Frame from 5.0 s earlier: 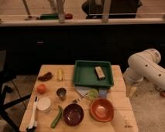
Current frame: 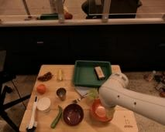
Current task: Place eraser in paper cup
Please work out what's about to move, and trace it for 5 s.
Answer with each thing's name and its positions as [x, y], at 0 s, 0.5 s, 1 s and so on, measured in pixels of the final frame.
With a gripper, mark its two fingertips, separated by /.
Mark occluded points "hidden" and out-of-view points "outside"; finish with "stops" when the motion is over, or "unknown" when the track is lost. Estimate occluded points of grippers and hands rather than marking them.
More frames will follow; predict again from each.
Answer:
robot's right gripper: [110, 118]/[100, 97] [107, 105]/[100, 86] [102, 100]/[98, 82] [97, 98]/[97, 80] [95, 95]/[97, 78] [93, 90]/[97, 76] [90, 85]/[96, 72] [91, 84]/[98, 71] [92, 81]/[101, 71] [94, 78]/[102, 68] [93, 80]/[101, 70]

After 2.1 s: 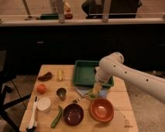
robot's right gripper: [94, 94]/[97, 78] [92, 89]/[97, 75] [90, 85]/[96, 71] [91, 83]/[99, 72] [93, 80]/[101, 70] [94, 78]/[102, 68] [92, 80]/[101, 70] [93, 81]/[101, 72] [93, 82]/[101, 73] stops

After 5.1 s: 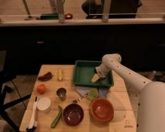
robot's right gripper: [93, 83]/[101, 74] [93, 83]/[101, 74] [93, 83]/[101, 74] [93, 83]/[101, 74] [93, 83]/[101, 74] [93, 83]/[101, 74] [93, 83]/[101, 74] [93, 80]/[102, 69] [93, 78]/[102, 68] [94, 77]/[103, 69] [96, 78]/[106, 71]

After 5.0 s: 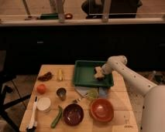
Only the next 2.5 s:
robot's right gripper: [96, 78]/[106, 71] [96, 78]/[105, 72] [98, 76]/[102, 74] [100, 75]/[101, 75] stops

